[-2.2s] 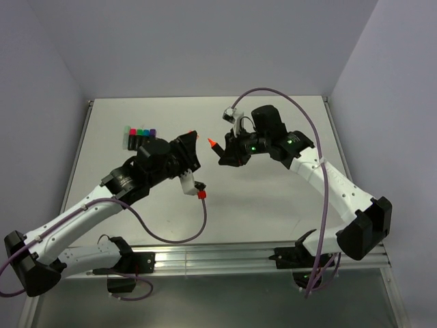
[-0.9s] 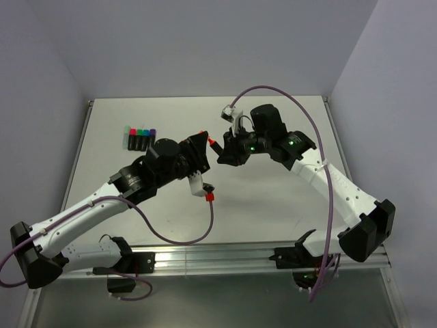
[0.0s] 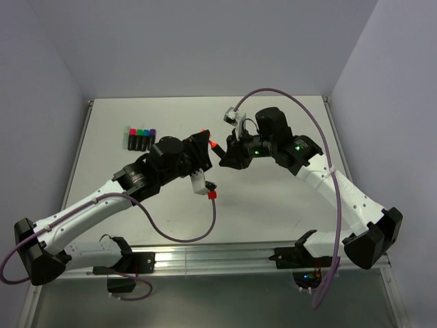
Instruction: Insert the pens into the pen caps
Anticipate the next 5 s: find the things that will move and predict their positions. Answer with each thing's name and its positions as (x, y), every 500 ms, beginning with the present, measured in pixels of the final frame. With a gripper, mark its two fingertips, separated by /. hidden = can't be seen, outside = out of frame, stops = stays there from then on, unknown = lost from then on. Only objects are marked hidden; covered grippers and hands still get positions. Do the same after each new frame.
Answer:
black highlighter with orange tip: (221, 152) (220, 153) (220, 153) (219, 154) (218, 157) (213, 147) (212, 141) (215, 128) (222, 114) (219, 121) (217, 128)
orange pen cap: (206, 134) (204, 133) (204, 136) (207, 141) (208, 146) (204, 135) (204, 130) (208, 117) (215, 101) (212, 109) (209, 116)
robot's left gripper: (207, 133)/(204, 135) (204, 128)/(201, 132) (205, 134)/(202, 137) (208, 138)/(204, 141) (209, 145)/(205, 148) (207, 135)/(203, 138) (213, 130)/(203, 137) (215, 131)/(198, 142) (193, 127)/(187, 152) (158, 73)/(174, 86) (184, 89)/(180, 98)
robot's right gripper: (219, 164)/(221, 161) (219, 165)/(221, 162) (219, 165)/(221, 163) (219, 165)/(221, 163) (217, 167)/(218, 165) (211, 158)/(212, 155) (209, 155)/(210, 152) (211, 138)/(212, 136) (222, 120)/(223, 118) (219, 137)/(220, 135) (214, 142)/(214, 140)

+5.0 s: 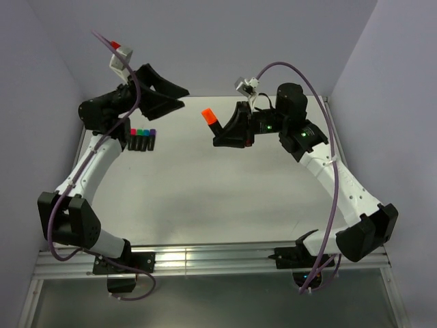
black highlighter with orange tip: (216, 128) (214, 128) (212, 127) (211, 126) (211, 125) (210, 133) (212, 138) (213, 142) (215, 145) (218, 144) (216, 132)
orange pen cap: (209, 116) (206, 116) (204, 115) (204, 114) (204, 114) (203, 122) (205, 127) (207, 131) (209, 134) (212, 134) (211, 120)
robot's left gripper: (187, 91)/(183, 101) (199, 106)/(195, 114) (205, 106)/(200, 114) (207, 108)/(205, 110) (208, 105)/(208, 106) (209, 113)/(209, 115) (215, 122)/(214, 124) (213, 125)/(213, 127) (214, 129)/(214, 131) (218, 133)/(218, 136) (214, 120)/(215, 123)
robot's right gripper: (213, 142)/(213, 140) (211, 143)/(211, 140) (207, 143)/(207, 141) (206, 143)/(206, 141) (206, 139)/(207, 137) (207, 145)/(208, 143) (209, 154)/(209, 151) (211, 153)/(211, 151) (210, 157)/(211, 154) (215, 157)/(215, 154) (209, 148)/(210, 146)

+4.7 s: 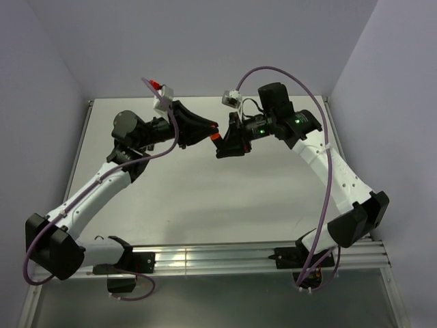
black highlighter with orange tip: (219, 143) (214, 126) (213, 121) (213, 121) (214, 120) (208, 131) (185, 125) (167, 134) (162, 140) (161, 141) (158, 141)
orange pen cap: (214, 133) (209, 113) (210, 107) (210, 106) (210, 106) (206, 116) (186, 113) (167, 124) (163, 130) (161, 131) (160, 132)
robot's left gripper: (219, 128)/(219, 131) (216, 126)/(217, 130) (216, 122)/(217, 126) (216, 120)/(216, 123) (215, 121)/(215, 122) (209, 130)/(209, 131) (185, 127)/(187, 127) (165, 134)/(168, 133) (161, 140)/(164, 139) (159, 141)/(161, 140) (154, 142)/(161, 141)
robot's right gripper: (215, 153)/(216, 150) (208, 139)/(208, 137) (207, 132)/(208, 130) (207, 132)/(207, 130) (206, 133)/(207, 131) (203, 128)/(212, 117) (227, 122)/(240, 114) (229, 124)/(242, 117) stops

